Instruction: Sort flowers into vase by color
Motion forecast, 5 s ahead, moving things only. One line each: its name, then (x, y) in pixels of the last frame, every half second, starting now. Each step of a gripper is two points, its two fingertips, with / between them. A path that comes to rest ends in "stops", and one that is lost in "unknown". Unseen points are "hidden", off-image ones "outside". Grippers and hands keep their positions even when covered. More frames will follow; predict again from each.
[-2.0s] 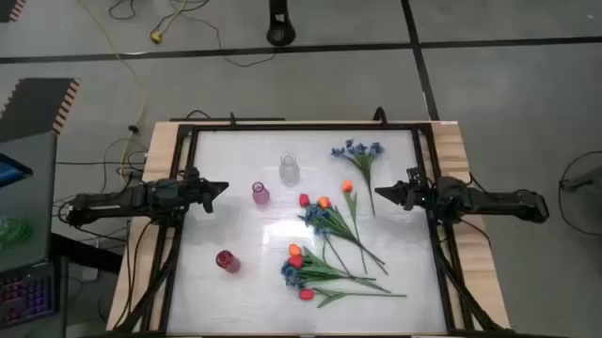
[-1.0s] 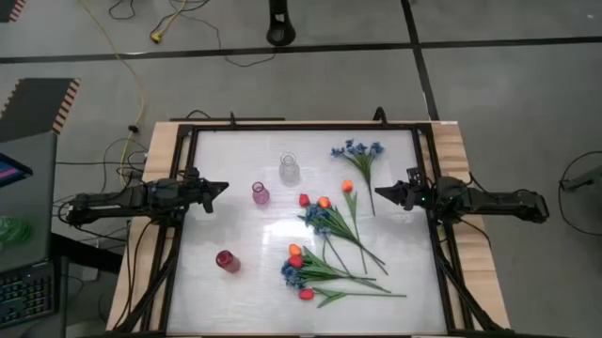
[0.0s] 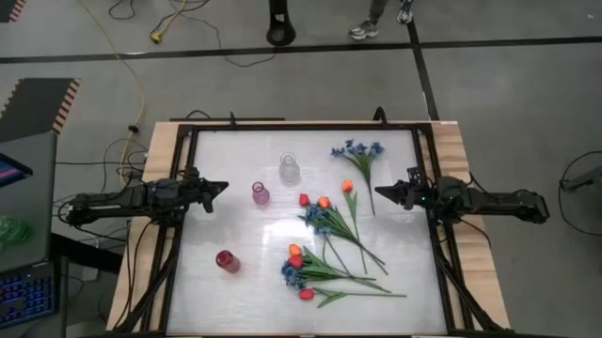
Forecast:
blue flower bunch: (360, 164) (360, 164) (360, 164) (360, 164) (360, 164) (360, 164) (360, 164) (360, 164) (356, 159) (337, 135) (324, 116)
robot's left gripper: (228, 184)/(228, 184) (226, 180)/(226, 180) (226, 177)/(226, 178) (223, 169)/(227, 175) stops
robot's right gripper: (374, 189)/(374, 189) (374, 187)/(375, 186) (376, 182)/(377, 178) (380, 168)/(385, 159) (369, 167)/(378, 160) (363, 173)/(373, 167) (360, 172)/(372, 167) (361, 174)/(373, 169) (364, 171)/(366, 170) (342, 148)/(343, 148) (322, 118)/(323, 118)

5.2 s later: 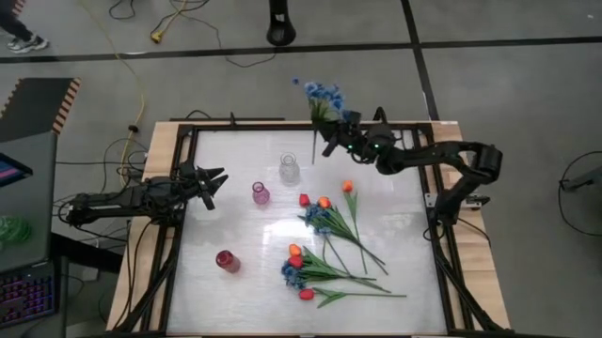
blue flower bunch: (321, 110) (301, 111) (288, 114) (287, 122) (291, 131) (295, 140) stops
robot's right gripper: (311, 118)/(312, 117) (287, 116)/(288, 114) (281, 123)/(282, 122) (279, 129)/(281, 127) (278, 137)/(282, 131) (303, 153)/(307, 142) (337, 168)/(342, 159) (351, 193)/(360, 186) (352, 208)/(360, 200) (355, 209)/(359, 204) (357, 206)/(358, 206)

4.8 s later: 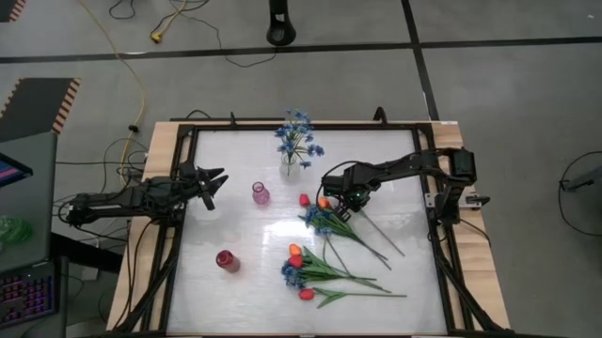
orange tulip: (363, 214) (363, 208) (343, 192) (312, 175) (310, 171) (310, 170) (310, 170) (304, 170) (273, 170) (250, 164) (252, 167)
robot's left gripper: (224, 171)/(227, 176) (224, 170)/(227, 176) (222, 166)/(224, 173) (236, 165)/(238, 173) (274, 167)/(276, 176) (311, 173)/(312, 183) (316, 176)/(317, 179) (309, 175)/(309, 175) (278, 174)/(278, 174) (254, 165)/(254, 165) (260, 168)/(260, 169)
robot's right gripper: (357, 207)/(358, 206) (358, 202)/(359, 202) (332, 187)/(333, 186) (311, 177)/(311, 176) (308, 172)/(308, 170) (308, 170)/(308, 168) (308, 171)/(308, 169) (308, 173)/(308, 167) (311, 182)/(312, 171) (315, 186)/(315, 175) (315, 187)/(316, 176)

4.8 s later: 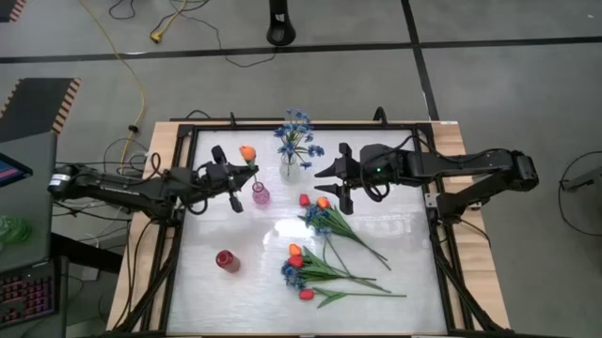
orange tulip: (251, 165) (254, 170) (257, 175) (259, 179) (260, 187) stops
robot's left gripper: (259, 168)/(259, 168) (259, 165)/(260, 168) (257, 165)/(261, 172) (247, 166)/(251, 175) (243, 175)/(246, 185) stops
robot's right gripper: (315, 187)/(316, 176) (316, 188)/(317, 177) (317, 188)/(317, 177) (328, 195)/(329, 185) (341, 209)/(346, 201) (344, 221)/(349, 213) (343, 224)/(348, 217) (345, 223)/(347, 220) (348, 224)/(349, 221) (348, 227)/(350, 224) (349, 233)/(350, 230)

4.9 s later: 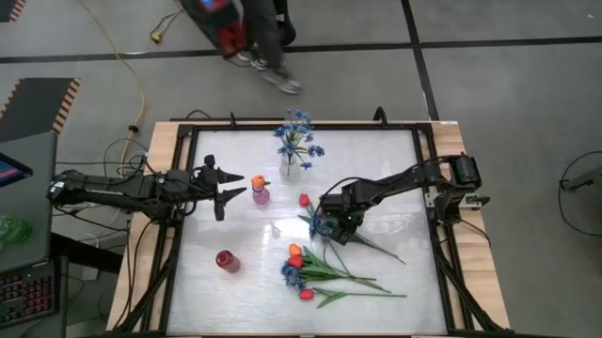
orange tulip: (351, 232) (351, 233) (352, 235) (349, 236) (348, 238) (349, 237) (346, 232) (340, 219) (333, 207) (330, 201) (330, 200)
blue flower bunch: (336, 231) (335, 233) (334, 235) (333, 235) (332, 236) (333, 235) (331, 234) (326, 231) (321, 228) stops
robot's left gripper: (244, 178)/(246, 188) (244, 179)/(246, 188) (244, 179)/(246, 188) (244, 179)/(246, 188) (244, 179)/(246, 188) (244, 179)/(246, 188) (244, 179)/(246, 188) (244, 179)/(246, 188) (246, 186)/(247, 195) (261, 207)/(260, 218) (283, 216)/(284, 227)
robot's right gripper: (348, 231)/(350, 228) (348, 234)/(350, 232) (346, 234)/(348, 232) (345, 234)/(349, 229) (346, 235)/(348, 231) (347, 233)/(347, 233) (347, 230)/(347, 230) (345, 218)/(345, 217) (334, 208)/(334, 208) stops

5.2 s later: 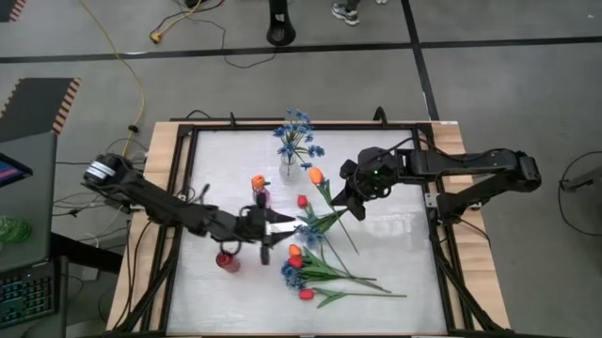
orange tulip: (329, 200) (327, 198) (325, 196) (322, 194) (322, 193) (322, 193) (323, 194) (322, 207) (322, 212) (320, 209) (311, 205)
robot's left gripper: (298, 220)/(299, 231) (326, 216)/(331, 226) (326, 208)/(332, 216) (327, 206)/(333, 215) (328, 208)/(332, 213) (330, 212)/(330, 212) (325, 221)/(325, 221) (320, 222)/(320, 222) (317, 222)/(317, 222) (317, 220)/(317, 220) (313, 217)/(313, 217)
robot's right gripper: (332, 203)/(332, 203) (330, 202)/(330, 201) (328, 201)/(328, 200) (325, 199)/(325, 198) (324, 198)/(324, 198) (324, 200)/(324, 197) (327, 204)/(327, 197) (336, 210)/(337, 203) (337, 209)/(338, 203) (339, 216)/(338, 211) (339, 218)/(339, 212)

